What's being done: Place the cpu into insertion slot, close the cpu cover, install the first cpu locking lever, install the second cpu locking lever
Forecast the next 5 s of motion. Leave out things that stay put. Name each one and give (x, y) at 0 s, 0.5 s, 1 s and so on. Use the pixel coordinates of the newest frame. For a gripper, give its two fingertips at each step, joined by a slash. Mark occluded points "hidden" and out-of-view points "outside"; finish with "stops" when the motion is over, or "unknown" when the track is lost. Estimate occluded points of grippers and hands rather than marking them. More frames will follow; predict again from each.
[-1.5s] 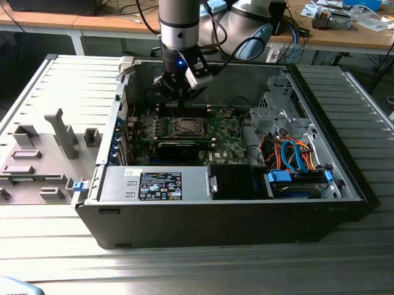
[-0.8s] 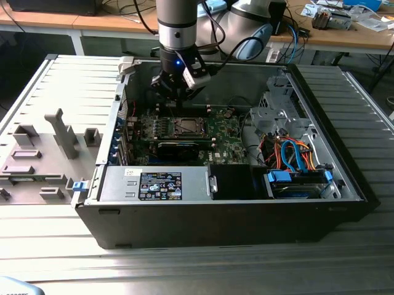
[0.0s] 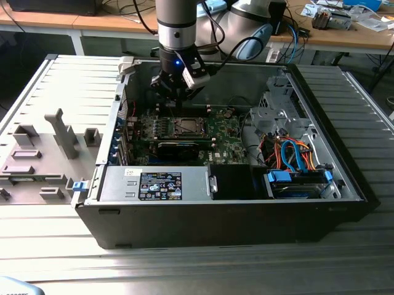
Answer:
gripper: (180, 112)/(180, 112) (180, 112)/(180, 112) (179, 112)/(179, 112) (176, 112)/(176, 112) (174, 112)/(174, 112) (172, 112)/(171, 112) (169, 112)/(169, 112) (167, 112)/(167, 112) (165, 112)/(165, 112) stops

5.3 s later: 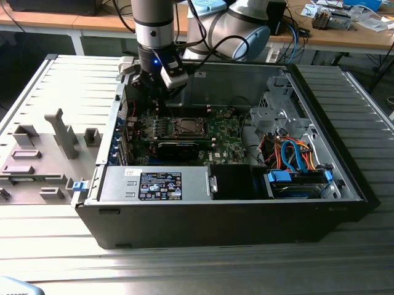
gripper: (164, 111)/(163, 111) (164, 111)/(163, 111) (164, 111)/(163, 111) (163, 111)/(163, 111) (162, 111)/(162, 111) (162, 110)/(162, 110) (162, 106)/(162, 106) (162, 104)/(162, 104) (165, 104)/(164, 104) stops

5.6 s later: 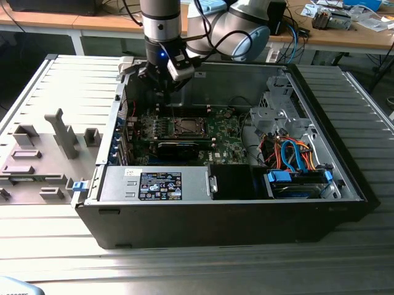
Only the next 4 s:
metal CPU locking lever: (172, 107) (172, 107) (173, 107) (173, 107) (174, 107) (174, 107) (176, 107) (180, 109) (185, 111)
gripper: (168, 104)/(168, 104) (169, 104)/(169, 104) (170, 104)/(170, 104) (170, 104)/(170, 104) (171, 104)/(170, 104) (172, 105)/(172, 105) (173, 105)/(173, 105) (174, 106)/(174, 106) (176, 106)/(176, 106)

